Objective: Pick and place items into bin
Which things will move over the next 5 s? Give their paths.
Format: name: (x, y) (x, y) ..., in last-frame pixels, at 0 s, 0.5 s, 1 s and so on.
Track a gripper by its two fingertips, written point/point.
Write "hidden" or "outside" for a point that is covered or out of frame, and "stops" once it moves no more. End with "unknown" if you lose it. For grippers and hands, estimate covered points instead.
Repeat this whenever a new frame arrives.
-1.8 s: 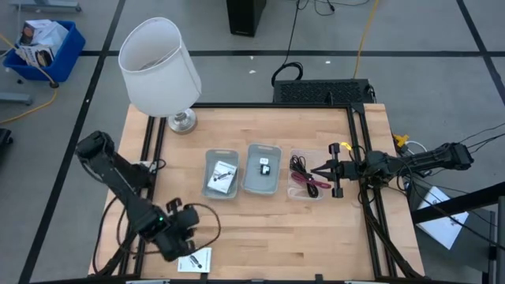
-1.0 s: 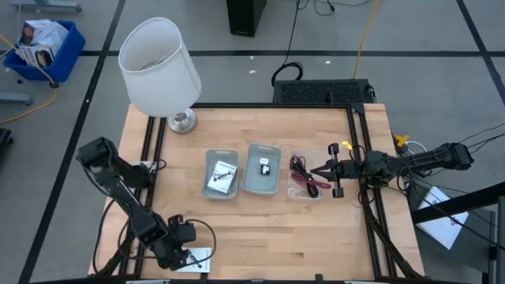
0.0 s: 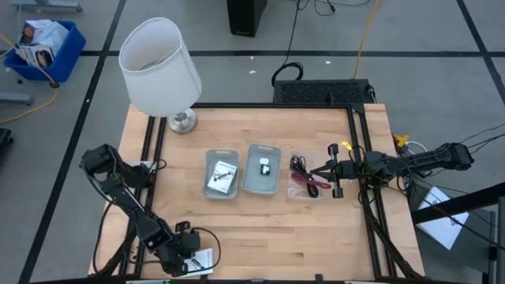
white instruction booklet: (196, 262) (210, 215) (225, 169) (225, 172) (224, 175) (224, 178) stops
robot's left gripper: (192, 251)/(192, 252) (211, 224)/(211, 225) (215, 171)/(215, 171) (215, 173)/(216, 173) (212, 175)/(213, 175) (211, 176)/(215, 178) (220, 179)/(223, 185) (226, 202)/(226, 202) (230, 173)/(230, 173) (213, 171)/(213, 172) (213, 171)/(213, 171)
robot's right gripper: (311, 171)/(311, 171) (311, 170)/(311, 170) (313, 169)/(313, 169) (312, 170)/(312, 170) (312, 170)/(312, 170) (311, 170)/(311, 170) (311, 172)/(311, 172) (311, 168)/(311, 168) (310, 177)/(310, 177) (314, 167)/(314, 167) (322, 190)/(322, 190)

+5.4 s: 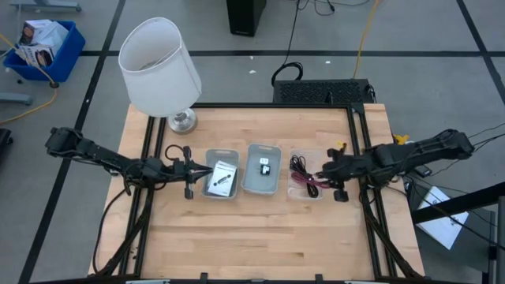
robot's right gripper: (319, 182)/(319, 178) (324, 186)/(323, 177) (329, 192)/(328, 182) (326, 193)/(325, 184) (325, 186)/(324, 182) (327, 175)/(327, 175) (319, 168)/(319, 168) (316, 165)/(316, 165) (311, 182)/(308, 173) (314, 183)/(311, 173) (316, 174)/(314, 170)

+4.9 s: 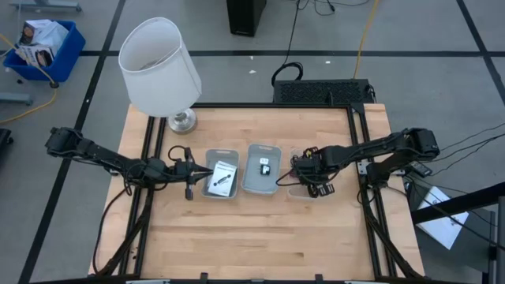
robot's left gripper: (213, 171)/(213, 173) (213, 171)/(213, 173) (213, 171)/(213, 173) (213, 171)/(213, 173) (213, 168)/(213, 170) (213, 166)/(213, 167) (213, 170)/(213, 170) (212, 160)/(212, 160) (199, 160)/(199, 160) (197, 166)/(197, 166) (197, 171)/(197, 171)
robot's right gripper: (316, 176)/(314, 170) (315, 165)/(314, 165) (307, 173)/(307, 173) (308, 170)/(307, 169) (307, 169)/(305, 164) (307, 166)/(307, 166) (313, 164)/(313, 164) (313, 159)/(313, 159) (317, 159)/(317, 159) (317, 166)/(317, 166) (318, 168)/(318, 168)

